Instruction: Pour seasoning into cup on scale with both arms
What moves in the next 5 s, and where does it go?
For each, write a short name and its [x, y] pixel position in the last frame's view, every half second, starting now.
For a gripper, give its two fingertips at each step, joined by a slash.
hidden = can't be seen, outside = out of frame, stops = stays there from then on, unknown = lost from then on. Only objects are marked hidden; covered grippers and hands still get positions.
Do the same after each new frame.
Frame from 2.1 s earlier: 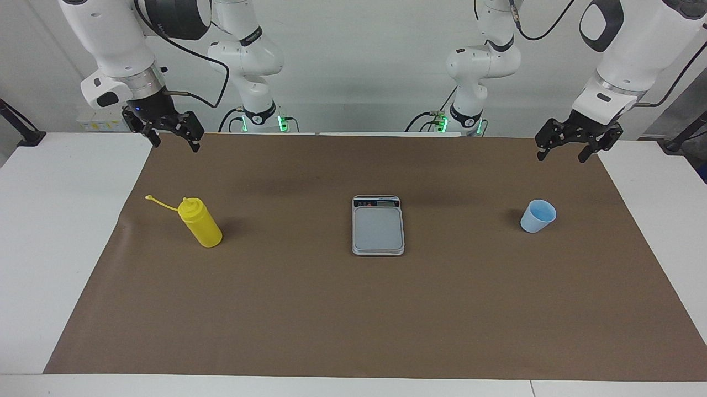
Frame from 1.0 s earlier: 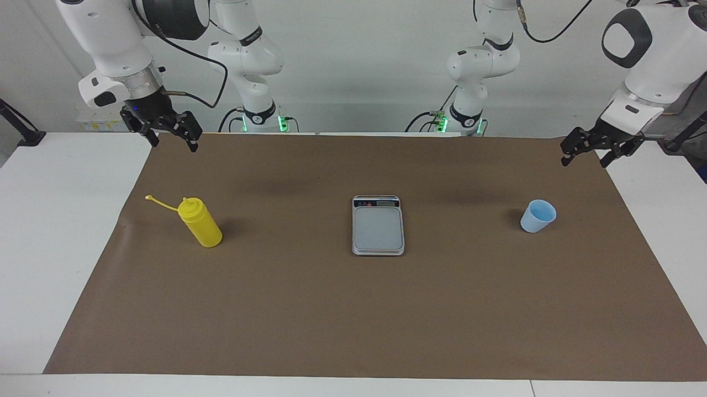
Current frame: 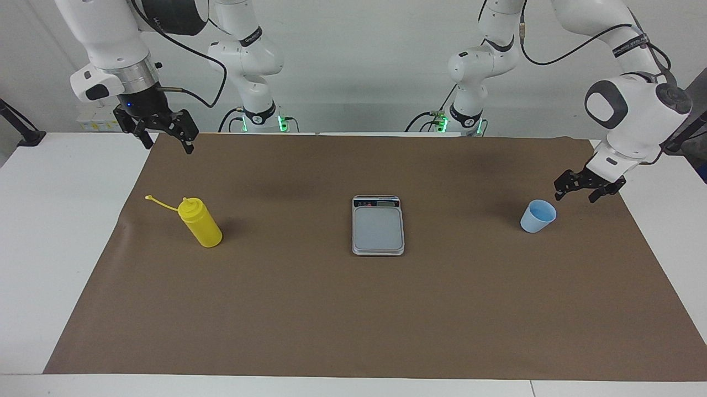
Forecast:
robot's left gripper: [560, 197]/[592, 199] [553, 201]/[583, 202] [549, 202]/[579, 204] [545, 206]/[574, 208] [542, 208]/[569, 210] [544, 210]/[563, 211] [536, 212]/[550, 213] [538, 212]/[548, 213] [543, 214]/[549, 214] [545, 215]/[548, 215] [539, 219]/[541, 219]

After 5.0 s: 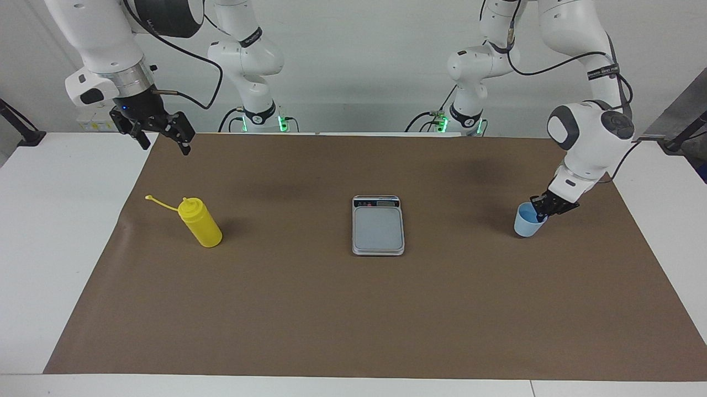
blue plastic cup: [529, 219] [495, 225] [455, 224] [421, 225] [400, 222] [386, 222] stops
robot's left gripper: [540, 219]/[541, 219] [506, 225]/[508, 225] [464, 222]/[466, 222] [430, 220]/[432, 220] [410, 220]/[412, 219] [390, 218]/[391, 217] [390, 218]/[391, 218] [389, 218]/[391, 217] [383, 216]/[394, 213] [386, 204]/[399, 200] [414, 198]/[429, 193]

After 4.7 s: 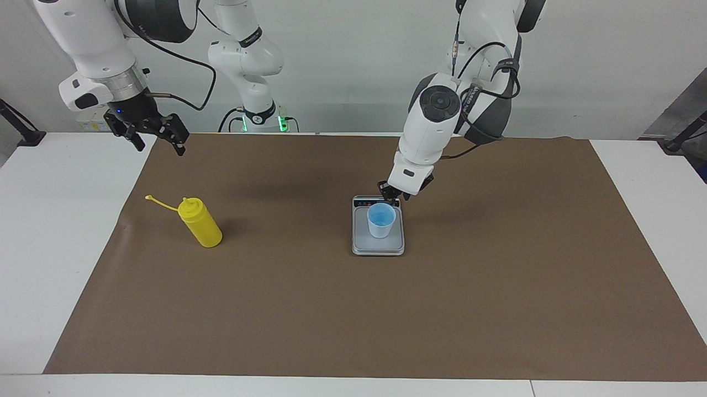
robot's left gripper: [391, 201]/[405, 197] [433, 195]/[449, 191] [498, 182]/[518, 180] [557, 161]/[583, 161] [537, 169]/[574, 169] [540, 168]/[576, 167] [553, 169]/[591, 168] stops
robot's right gripper: [142, 148]/[180, 152] [134, 157]/[174, 157] [125, 170]/[163, 162] [124, 182]/[159, 168] [134, 194]/[164, 176] [153, 213]/[180, 192] [172, 229]/[196, 207] [181, 234]/[203, 212] [190, 232]/[211, 208] [193, 237]/[215, 213] [194, 237]/[215, 215]

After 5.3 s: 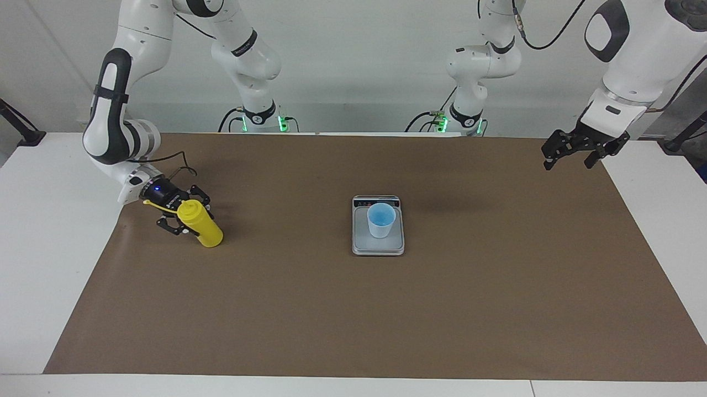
yellow squeeze bottle: [200, 223] [213, 225] [230, 226] [251, 225] [275, 224] [297, 220] [315, 217] [328, 215] [327, 214] [326, 211] [332, 213]
robot's right gripper: [201, 235]/[215, 220] [215, 239]/[226, 227] [235, 239]/[246, 226] [253, 238]/[264, 226] [282, 239]/[292, 227] [306, 232]/[314, 220] [323, 227]/[329, 215] [330, 228]/[336, 217] [329, 226]/[335, 217] [327, 224]/[331, 215] [333, 225]/[334, 219]

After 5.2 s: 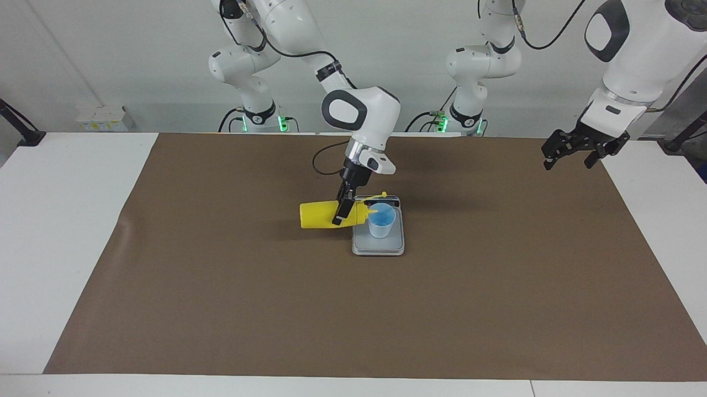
yellow squeeze bottle: [335, 214] [334, 212] [335, 211] [329, 218] [330, 221] [333, 219] [322, 220] [316, 221] [309, 222] [290, 224] [254, 229]
robot's right gripper: [335, 226]/[335, 220] [336, 225]/[335, 220] [339, 222]/[336, 218] [328, 231]/[329, 227] [327, 237]/[333, 231] [333, 232]/[339, 226] [324, 231]/[332, 225] [316, 234]/[325, 228] [312, 234]/[322, 226] [292, 238]/[302, 228] [255, 243]/[265, 232]

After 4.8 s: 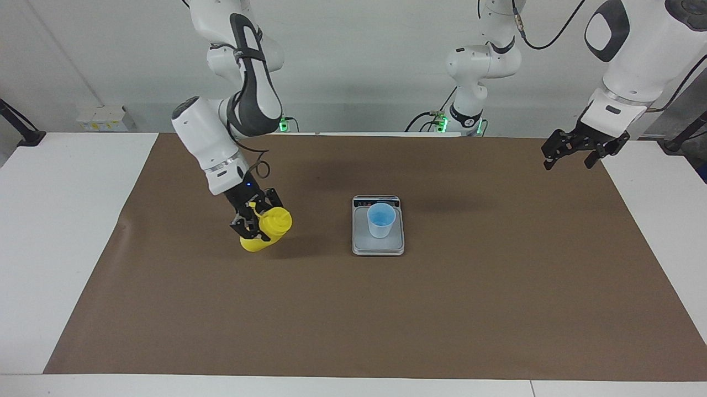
yellow squeeze bottle: [267, 228] [229, 229] [206, 226] [198, 228] [193, 229] stops
robot's right gripper: [269, 242]/[279, 231] [230, 241]/[240, 230] [210, 237]/[220, 226] [201, 238]/[211, 227] [188, 243]/[209, 220] [174, 235]/[196, 211] [145, 222]/[168, 201] [129, 208]/[155, 187] [116, 186]/[147, 166] [129, 180]/[165, 166] [133, 176]/[172, 171]

